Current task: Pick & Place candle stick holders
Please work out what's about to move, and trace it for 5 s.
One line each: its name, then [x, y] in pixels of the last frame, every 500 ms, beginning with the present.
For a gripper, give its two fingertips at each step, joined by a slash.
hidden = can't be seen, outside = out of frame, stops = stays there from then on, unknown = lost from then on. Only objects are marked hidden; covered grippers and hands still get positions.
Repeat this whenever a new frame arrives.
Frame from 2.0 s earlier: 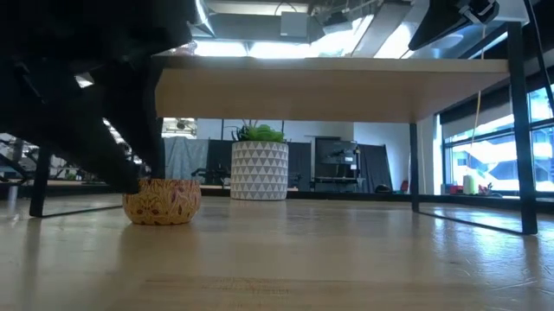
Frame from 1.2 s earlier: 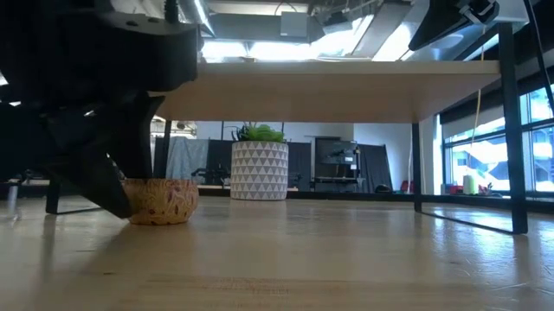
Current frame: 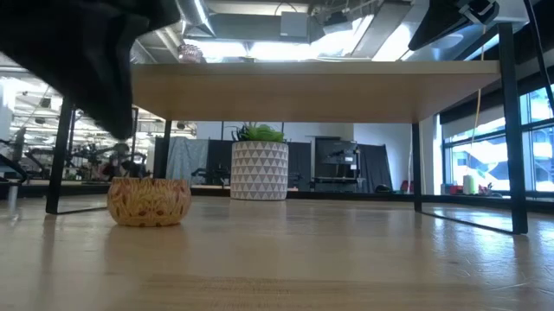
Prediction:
orange patterned candle holder: [149, 202] [149, 202] [147, 202] [141, 203] hidden hidden hidden [226, 23] [222, 33] [215, 49] [207, 58]
robot's left gripper: [128, 133]/[128, 134] [154, 153]/[136, 165] [146, 177]/[132, 187] [130, 187]/[122, 192] [116, 194]/[115, 194] outside outside outside [197, 37]/[197, 37] [202, 45]/[202, 45] [203, 42]/[203, 42]

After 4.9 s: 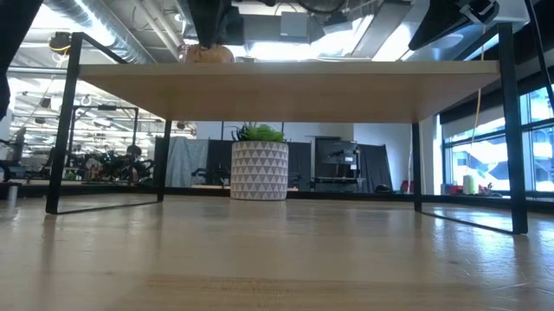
orange patterned candle holder: [209, 61] [192, 46] [156, 45] [147, 62] stops
robot's left gripper: [205, 46]/[205, 46] [189, 16]/[189, 16] [142, 35]/[142, 35] [146, 48]/[145, 48] [146, 49]/[142, 39] outside outside outside outside outside outside
robot's right gripper: [410, 49]/[410, 49] [413, 56]/[413, 56] [409, 56]/[409, 56] [408, 57]/[408, 57] [408, 57]/[408, 57] [408, 56]/[408, 56] [420, 48]/[420, 48] [535, 18]/[535, 18] outside outside outside

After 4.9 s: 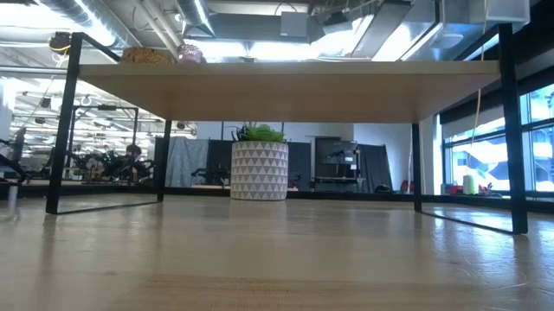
orange patterned candle holder: [147, 63] [147, 63] [147, 63] [186, 55] [251, 42] stops
wooden shelf with black metal legs: [290, 97] [290, 97] [290, 97] [324, 94] [381, 89] stops
pink textured glass candle holder: [190, 59] [190, 59] [190, 59] [223, 53] [278, 44] stops
robot's right gripper: outside outside outside [540, 31]/[504, 73] outside outside outside outside outside outside outside

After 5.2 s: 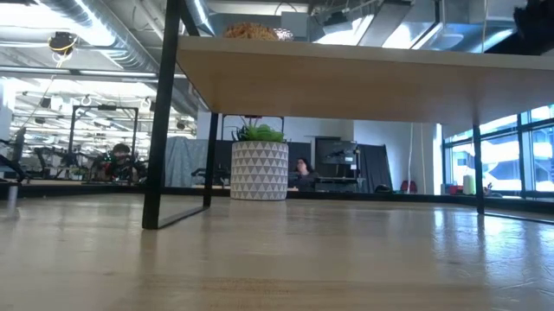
orange patterned candle holder: [251, 42] [251, 42] [234, 42] [206, 43] [170, 43] [156, 43] stops
wooden shelf with black metal legs: [381, 89] [381, 89] [368, 88] [347, 87] [318, 86] [306, 86] stops
pink textured glass candle holder: [278, 44] [278, 44] [267, 44] [248, 44] [223, 44] [213, 44] stops
robot's right gripper: outside outside outside [521, 100]/[521, 100] [490, 96]/[490, 96] [493, 77]/[493, 77] outside [286, 58]/[286, 58] [255, 57]/[255, 57] [236, 57]/[236, 57] [229, 52]/[229, 52]

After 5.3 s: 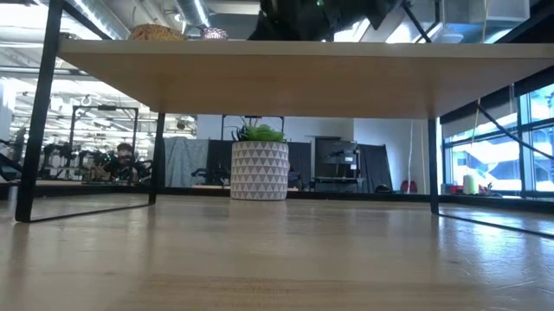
pink textured glass candle holder: [213, 44] [209, 44] [201, 44] [190, 43] stops
robot's right gripper: [228, 61]/[228, 61] [225, 60]/[225, 60] [224, 63]/[224, 63] [211, 77]/[211, 77] [243, 64]/[243, 64] outside outside outside outside outside outside

